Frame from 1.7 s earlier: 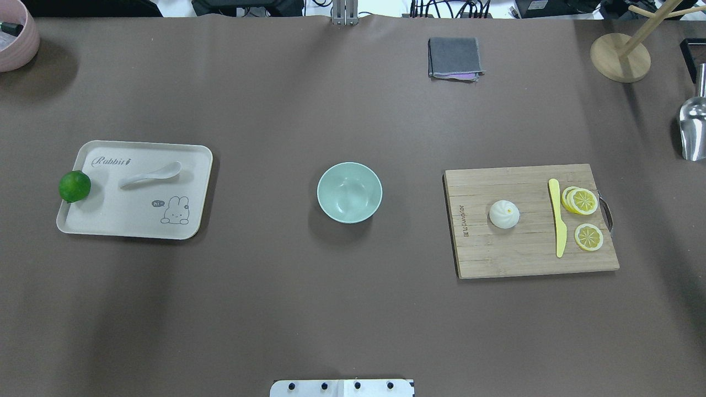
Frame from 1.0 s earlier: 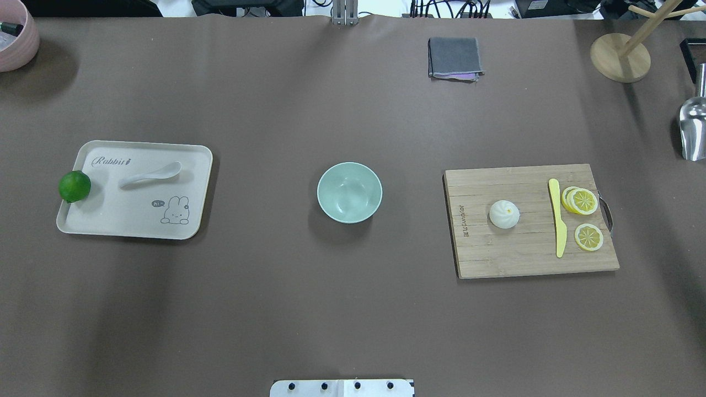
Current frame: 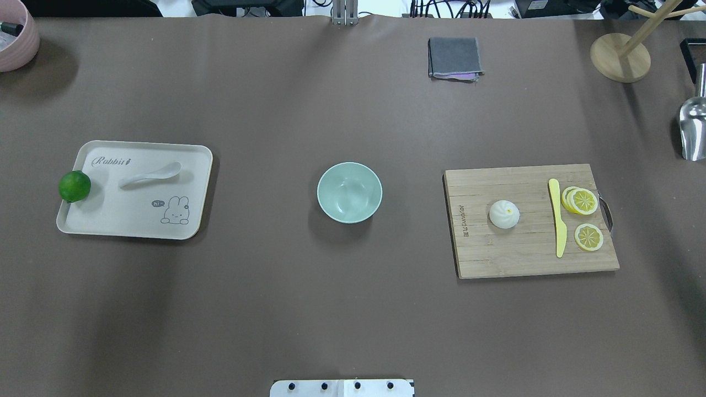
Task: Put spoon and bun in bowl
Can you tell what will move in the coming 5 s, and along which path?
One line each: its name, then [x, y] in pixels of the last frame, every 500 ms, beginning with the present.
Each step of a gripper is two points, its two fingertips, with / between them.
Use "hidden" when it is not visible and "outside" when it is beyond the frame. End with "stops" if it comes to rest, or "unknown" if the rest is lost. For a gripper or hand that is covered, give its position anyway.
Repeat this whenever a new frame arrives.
white ceramic spoon: [152, 174] [152, 174] [152, 174] [152, 174] [152, 174] [152, 174] [152, 174] [152, 174] [152, 175] [155, 167] [163, 143]
robot's left gripper: outside outside [3, 113]/[26, 138] [96, 132]/[111, 161] [125, 146]/[139, 179] [135, 150]/[148, 182] [136, 156]/[147, 183] [136, 163]/[145, 185] [139, 172]/[147, 193] [136, 182]/[139, 188] [147, 162]/[151, 167]
robot's right gripper: outside outside outside [698, 136]/outside [651, 145]/[687, 132] [601, 156]/[636, 146] [577, 157]/[613, 148] [576, 156]/[611, 147] [575, 156]/[610, 147] [571, 154]/[607, 146] [554, 156]/[591, 150]

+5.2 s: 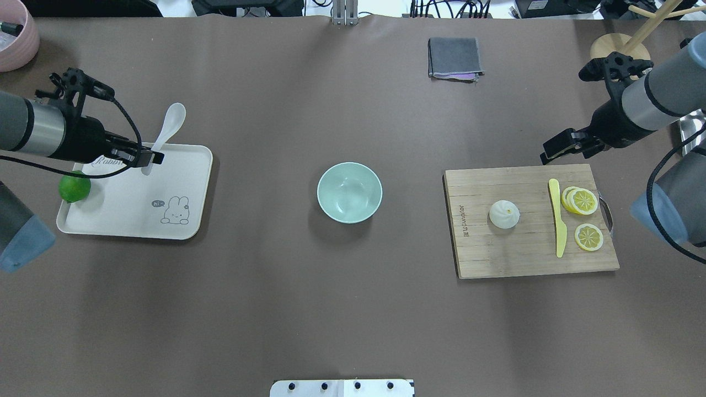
white ceramic spoon: [165, 135] [224, 129] [270, 148] [291, 163] [307, 170] [324, 176] [336, 184] [346, 186] [349, 186] [351, 208] [351, 208]
white steamed bun: [504, 214] [504, 214] [504, 214] [504, 214] [506, 205] [507, 194] [487, 181] [471, 177] [460, 178] [427, 181] [383, 181]
robot's left gripper: [158, 156]/[163, 159] [221, 149]/[228, 148] [277, 171]/[284, 171] [292, 185]/[299, 185] [297, 188]/[305, 188] [322, 195]/[330, 195] [337, 205]/[345, 205] [345, 206]/[353, 207] [347, 205]/[356, 205] [331, 201]/[361, 203] [240, 170]/[282, 179]
robot's right gripper: [543, 160]/[581, 154] [497, 191]/[537, 187] [474, 218]/[514, 213] [482, 216]/[521, 211] [492, 214]/[513, 211] [500, 195]/[513, 195] [481, 178]/[489, 178] [465, 175]/[472, 175] [455, 175]/[462, 176] [424, 176]/[431, 177] [381, 176]/[388, 177]

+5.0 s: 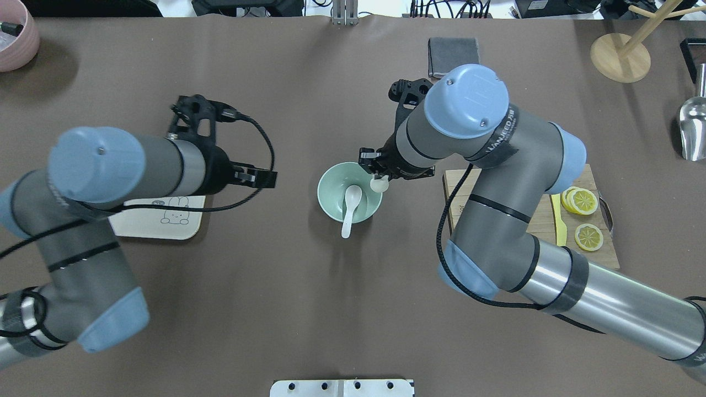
white steamed bun: [379, 181] [359, 182] [333, 175] [344, 182] [338, 192] stops
robot's left gripper: [229, 166]/[270, 176] [135, 148]/[174, 163] [128, 148]/[166, 164] [124, 149]/[160, 167] [116, 145]/[153, 162] [59, 146]/[100, 159] outside outside outside stops
robot's right gripper: [377, 176]/[385, 177] [356, 177]/[366, 178] [324, 170]/[362, 176] [329, 162]/[374, 170] [374, 149]/[418, 152] [495, 127]/[538, 125] [651, 111]/[699, 103] outside outside outside outside

